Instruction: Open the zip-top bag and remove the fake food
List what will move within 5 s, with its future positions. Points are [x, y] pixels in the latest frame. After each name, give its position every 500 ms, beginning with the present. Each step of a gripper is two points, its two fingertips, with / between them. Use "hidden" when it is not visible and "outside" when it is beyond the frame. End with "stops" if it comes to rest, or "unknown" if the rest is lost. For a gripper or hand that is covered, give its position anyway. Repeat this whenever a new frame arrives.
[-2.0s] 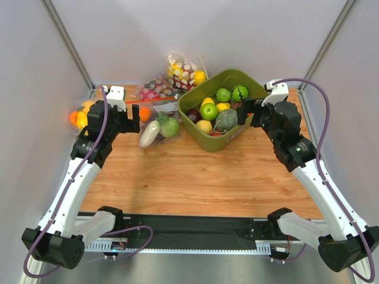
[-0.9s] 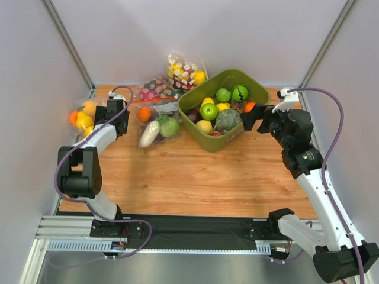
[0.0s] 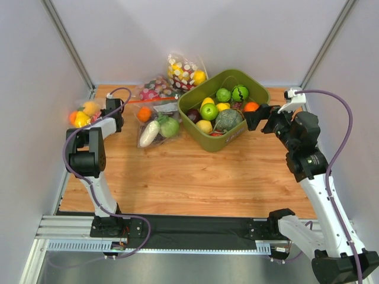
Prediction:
clear zip-top bag of fake fruit with white zipper: [87, 115] hidden [129, 125] [148, 144] [166, 145] [175, 148] [184, 151] [195, 154] [193, 167] [194, 173] [190, 173]
robot's left gripper: [99, 129]/[99, 129] [100, 118]/[100, 118] [118, 125]/[118, 125] [146, 132]/[146, 132] [169, 136]/[169, 136] [177, 137]/[177, 137] [166, 139]/[178, 140] [154, 139]/[170, 144] [157, 135]/[171, 144] [166, 145]/[172, 151] [170, 153]/[170, 153]
robot's right gripper: [245, 112]/[266, 111] [241, 115]/[261, 113] [209, 131]/[226, 121] [178, 141]/[193, 125] [165, 154]/[179, 134] [173, 151]/[181, 141] [186, 148]/[186, 148] [202, 150]/[202, 150] [201, 164]/[201, 164] [202, 170]/[202, 170] [200, 167]/[200, 167]

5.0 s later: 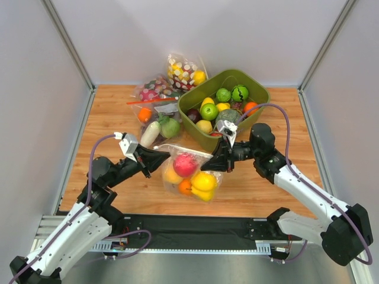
robot's left gripper: [170, 153]/[170, 153] [175, 157]/[175, 157] [177, 158]/[177, 158] [179, 160]/[179, 160] [176, 157]/[177, 158] [170, 152]/[179, 162] [180, 154]/[180, 154] [181, 156]/[181, 156] stops
robot's right gripper: [200, 167]/[200, 167] [202, 168]/[206, 162] [198, 154]/[206, 140] [179, 165]/[183, 150] [183, 155]/[183, 155] [184, 154]/[184, 154] [183, 157]/[184, 153] [179, 152]/[183, 137] [175, 151]/[176, 148] stops

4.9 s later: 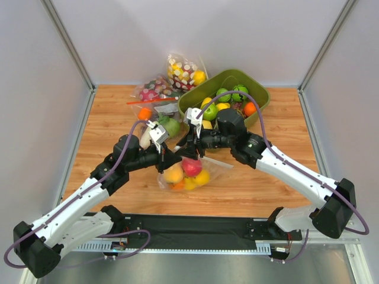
clear zip-top bag of fake fruit with white zipper: [190, 170] [190, 170] [188, 172] [188, 174] [187, 175] [183, 172] [173, 167] [164, 161] [160, 159] [169, 163] [175, 165]
robot's left gripper: [182, 158]/[182, 158] [182, 158]/[182, 158] [180, 158]/[180, 158] [180, 155]/[184, 161] [186, 160]/[186, 160] [181, 157]/[181, 157] [171, 148]/[171, 148] [150, 138]/[150, 138] [143, 136]/[143, 136] [163, 142]/[163, 142] [169, 148]/[169, 148]
robot's right gripper: [175, 153]/[176, 145] [175, 149]/[175, 148] [177, 152]/[177, 151] [178, 152]/[178, 151] [179, 152]/[179, 151] [180, 155]/[180, 155] [185, 162]/[185, 161] [191, 163]/[191, 162] [195, 163]/[195, 163] [193, 162]/[197, 152] [183, 156]/[188, 146]

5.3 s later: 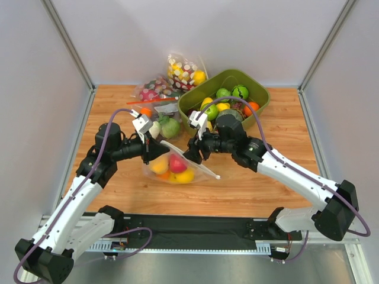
clear zip-top bag of fake fruit with white zipper: [175, 164] [176, 163] [176, 158] [177, 163] [176, 165] [176, 165] [173, 165] [175, 168] [181, 171] stops
robot's left gripper: [169, 149]/[169, 149] [169, 147]/[171, 149] [150, 135]/[157, 139] [166, 146]/[173, 148] [165, 147]/[173, 149] [167, 150]/[176, 153] [167, 155]/[167, 155] [161, 153]/[161, 153] [172, 163]/[172, 163] [180, 155]/[180, 155] [178, 156]/[178, 156]
robot's right gripper: [182, 156]/[187, 146] [177, 156]/[177, 156] [181, 144]/[181, 144] [174, 150]/[174, 150] [173, 152]/[173, 152] [172, 154]/[172, 154] [172, 154]/[172, 154] [183, 147]/[183, 147] [202, 156]/[202, 156] [198, 154]/[210, 142] [182, 166]/[190, 154]

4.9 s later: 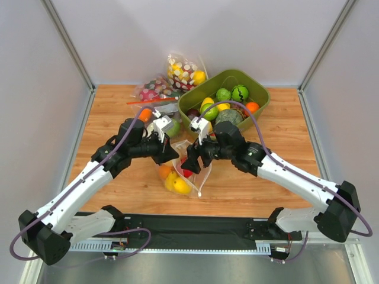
clear zip-top bag of fake fruit with white zipper: [183, 169] [179, 168] [175, 167] [173, 168] [171, 169] [169, 171] [169, 170] [170, 168] [172, 167] [171, 166] [168, 164]
robot's right gripper: [182, 166]/[190, 154] [181, 167]/[191, 156] [177, 166]/[190, 152] [173, 168]/[186, 154] [168, 174]/[180, 159] [167, 179]/[180, 165] [167, 179]/[181, 166] [171, 173]/[188, 162] [175, 163]/[193, 154] [170, 166]/[186, 155] [167, 163]/[183, 152]

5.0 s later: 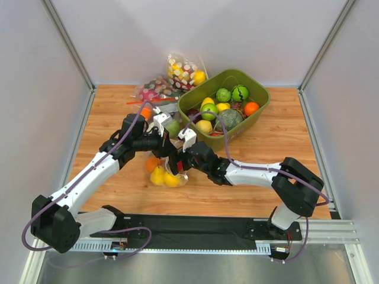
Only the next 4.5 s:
clear zip-top bag of fake fruit with white zipper: [168, 164] [164, 162] [161, 166] [158, 170] [166, 163] [175, 158] [180, 160] [179, 160] [178, 159] [178, 157]
robot's left gripper: [180, 152]/[180, 152] [177, 149]/[177, 149] [180, 157]/[180, 157] [179, 161]/[179, 161] [182, 154]/[182, 154] [189, 156]/[189, 156] [181, 143]/[189, 148] [153, 155]/[168, 155] [158, 158]/[167, 158] [165, 156]/[165, 156]
robot's right gripper: [167, 162]/[183, 152] [164, 161]/[179, 152] [166, 176]/[179, 167] [162, 183]/[176, 176] [170, 170]/[186, 164] [192, 162]/[209, 159] [187, 163]/[202, 156] [183, 168]/[197, 161] [178, 169]/[191, 164] [173, 172]/[188, 167]

